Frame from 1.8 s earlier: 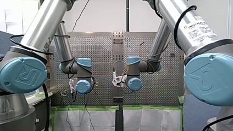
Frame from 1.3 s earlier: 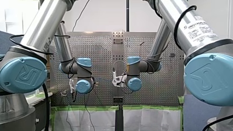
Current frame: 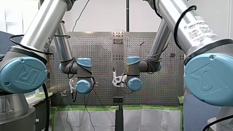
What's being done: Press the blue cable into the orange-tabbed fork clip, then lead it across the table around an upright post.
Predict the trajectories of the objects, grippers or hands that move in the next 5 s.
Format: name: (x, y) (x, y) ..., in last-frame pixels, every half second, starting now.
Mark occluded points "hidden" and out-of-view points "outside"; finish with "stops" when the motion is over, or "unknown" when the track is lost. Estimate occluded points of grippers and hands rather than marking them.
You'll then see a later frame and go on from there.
blue cable: (85, 103) (85, 103) (85, 103) (85, 103) (83, 105) (82, 107) (80, 109) (81, 105) (80, 105) (78, 107) (76, 109)
robot's left gripper: (92, 80) (92, 80) (92, 80) (89, 83) (89, 84) (89, 84) (89, 85) (87, 81) (88, 78) (84, 86) (83, 89)
robot's right gripper: (125, 77) (125, 77) (125, 77) (125, 77) (125, 77) (120, 82) (116, 90) (125, 87) (122, 78) (117, 84) (117, 94)

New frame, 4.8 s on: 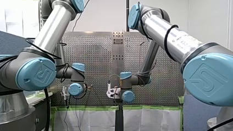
robot's left gripper: (84, 87) (81, 90) (84, 88) (83, 89) (82, 90) (82, 89) (81, 89) (81, 93) (82, 91) (82, 90) (82, 89)
robot's right gripper: (117, 90) (118, 98) (118, 95) (118, 93) (117, 91) (117, 91) (117, 91) (117, 90) (117, 89) (119, 87) (121, 85)

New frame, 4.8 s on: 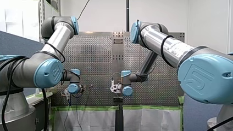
blue cable: (77, 106) (77, 106) (77, 105) (80, 105) (86, 105) stops
robot's left gripper: (82, 89) (82, 88) (82, 89) (82, 93) (82, 92) (83, 88) (84, 89) (86, 88) (88, 90) (88, 91) (85, 92)
robot's right gripper: (120, 86) (122, 85) (123, 85) (123, 86) (123, 87) (124, 87) stops

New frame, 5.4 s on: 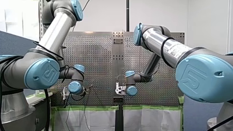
blue cable: (85, 105) (85, 105) (85, 105) (85, 105) (85, 105) (85, 105) (85, 105) (85, 105) (85, 105) (86, 103) (88, 100)
robot's left gripper: (83, 92) (89, 89) (94, 86) (96, 88) (97, 87) (98, 87) (96, 87) (96, 87) (96, 86) (100, 84) (102, 76)
robot's right gripper: (125, 89) (126, 91) (126, 90) (125, 91) (125, 91) (125, 90) (125, 90) (125, 90) (125, 90) (125, 86) (124, 76)

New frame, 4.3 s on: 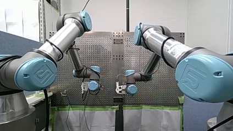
blue cable: (85, 104) (87, 101) (88, 98) (88, 94) (89, 91) (90, 89) (91, 87) (92, 86) (92, 85) (93, 84) (94, 83)
robot's left gripper: (98, 86) (102, 79) (102, 71) (104, 59) (105, 51) (107, 47) (110, 41) (114, 37) (119, 34) (122, 35) (126, 39)
robot's right gripper: (125, 89) (124, 80) (125, 70) (125, 58) (126, 44) (130, 34) (133, 33) (137, 32) (142, 33) (147, 33) (150, 33)

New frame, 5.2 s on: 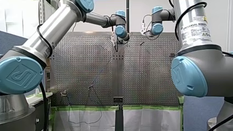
blue cable: (95, 83) (95, 82) (96, 82) (98, 82) (100, 80) (102, 79) (104, 77) (106, 75) (109, 73) (112, 71) (116, 69)
robot's left gripper: (127, 38) (131, 38) (130, 43) (131, 49) (131, 52) stops
robot's right gripper: (152, 33) (156, 34) (160, 38) (160, 46) (160, 57) (159, 62) (159, 69) (159, 76) (161, 82) (163, 89) (167, 97)

